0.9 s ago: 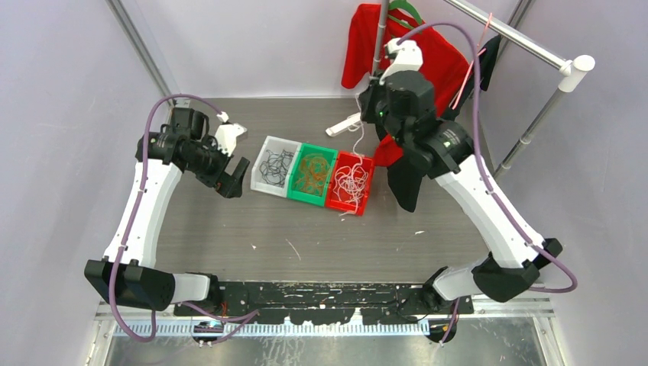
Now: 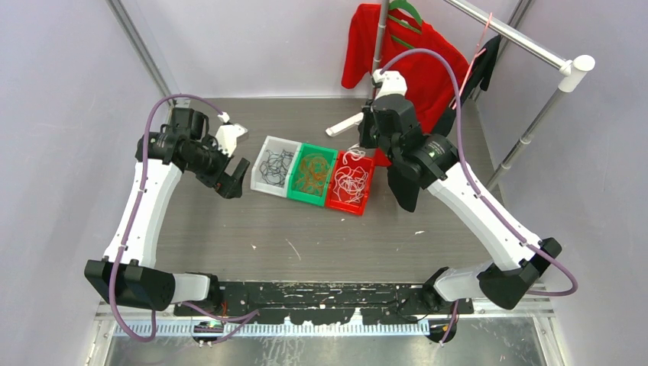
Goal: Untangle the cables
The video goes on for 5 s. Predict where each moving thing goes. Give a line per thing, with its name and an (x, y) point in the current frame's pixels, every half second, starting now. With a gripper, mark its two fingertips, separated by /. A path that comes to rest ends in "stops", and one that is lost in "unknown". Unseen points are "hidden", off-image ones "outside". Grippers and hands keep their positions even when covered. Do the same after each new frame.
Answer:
white cable: (352, 172) (358, 160) (358, 163) (362, 162) (361, 164) (354, 171) (350, 182) stops
robot's left gripper: (218, 177)/(241, 194) (218, 177)/(241, 194) (218, 176)/(241, 193) (219, 177)/(242, 194) (219, 177)/(242, 194) (219, 177)/(242, 194) (216, 180)/(239, 196) (211, 180)/(236, 195) (207, 178)/(232, 192) (205, 174)/(231, 185) (208, 179)/(234, 183)
robot's right gripper: (361, 127)/(361, 127) (377, 91)/(378, 91) (375, 82)/(376, 81) (408, 49)/(409, 49) (374, 106)/(374, 106) (367, 122)/(368, 122) (351, 157)/(352, 157) (348, 176)/(349, 176) (340, 179)/(356, 178) (335, 167)/(358, 166) (374, 163)/(405, 169)

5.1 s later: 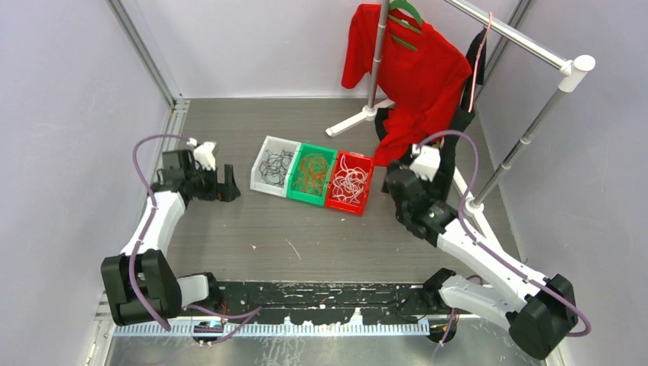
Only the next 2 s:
robot's left gripper: (213, 190)/(239, 192) (218, 192)/(244, 194) (219, 183)/(244, 185) (224, 177)/(249, 181) (224, 178)/(249, 182)
robot's right gripper: (395, 177)/(427, 185) (440, 190)/(465, 208) (453, 187)/(475, 208) (430, 173)/(455, 187) (421, 175)/(448, 185)

